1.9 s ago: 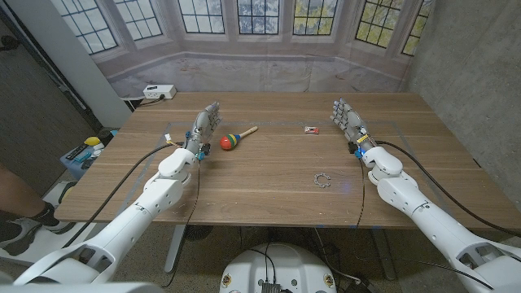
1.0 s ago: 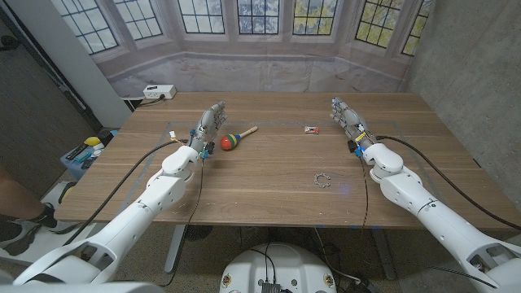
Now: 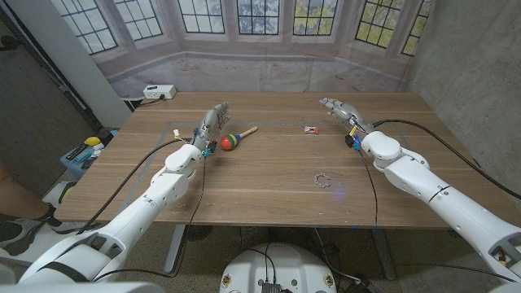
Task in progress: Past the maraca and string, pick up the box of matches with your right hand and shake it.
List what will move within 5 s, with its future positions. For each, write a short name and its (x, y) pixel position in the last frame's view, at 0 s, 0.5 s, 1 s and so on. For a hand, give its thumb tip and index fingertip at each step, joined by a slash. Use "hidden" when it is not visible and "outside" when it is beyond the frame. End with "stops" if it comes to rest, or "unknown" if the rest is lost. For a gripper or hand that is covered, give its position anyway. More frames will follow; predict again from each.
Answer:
left robot hand: (217, 112)/(226, 103) (218, 112)/(227, 104) (219, 112)/(228, 104) (220, 113)/(229, 105) (220, 114)/(229, 106) (220, 115)/(229, 106) (220, 115)/(229, 107) (221, 116)/(230, 109) (223, 118)/(232, 110) stops
right robot hand: (331, 110)/(322, 99) (319, 107)/(318, 99) (310, 108)/(315, 99) (307, 112)/(313, 99) (307, 114)/(310, 101) (308, 115)/(307, 102) (308, 118)/(306, 104) (309, 121)/(308, 109) (309, 125)/(309, 114) (308, 128)/(309, 118) (307, 130)/(309, 121)

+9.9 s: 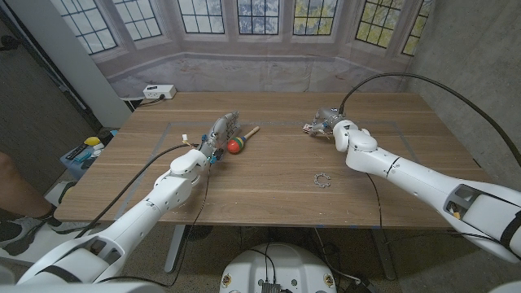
red and white matchbox: (309, 129) (309, 126) (308, 125) (307, 124) (307, 123) (304, 123) (299, 122) (291, 126) (284, 132) (282, 134) (289, 126)
right robot hand: (309, 132)/(312, 125) (309, 129)/(312, 123) (307, 127)/(310, 121) (307, 127)/(311, 121) (307, 126)/(311, 120) (304, 125)/(308, 120) (299, 125)/(303, 120) (291, 129)/(295, 123) (285, 135)/(288, 127) (283, 137)/(287, 130) (289, 129)/(293, 122)

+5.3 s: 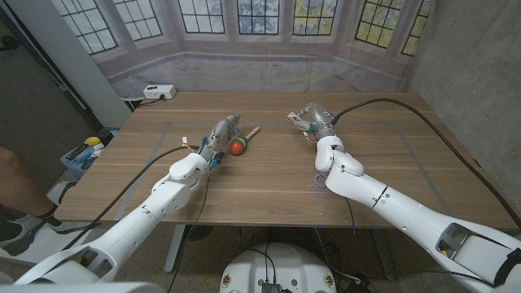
red and white matchbox: (294, 119) (306, 106) (313, 99) (311, 101) (301, 107) (290, 116) (281, 125) (274, 131) (275, 128) (279, 119) (288, 108)
right robot hand: (294, 122)/(298, 116) (305, 110)/(311, 103) (313, 104)/(318, 98) (310, 106)/(316, 99) (300, 112)/(306, 105) (290, 121)/(295, 112) (281, 129)/(286, 121) (274, 135)/(279, 127) (275, 133)/(279, 124) (280, 124)/(284, 115) (288, 113)/(293, 105)

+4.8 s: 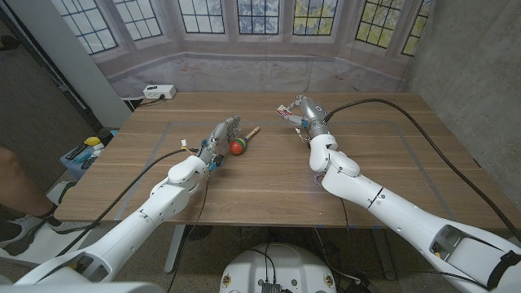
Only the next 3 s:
red and white matchbox: (284, 112) (293, 103) (299, 98) (298, 102) (292, 106) (285, 112) (279, 118)
right robot hand: (285, 116)/(289, 107) (293, 108)/(298, 101) (300, 104)/(304, 97) (298, 107)/(304, 100) (292, 112)/(297, 104) (286, 118)/(291, 109) (280, 124)/(285, 115)

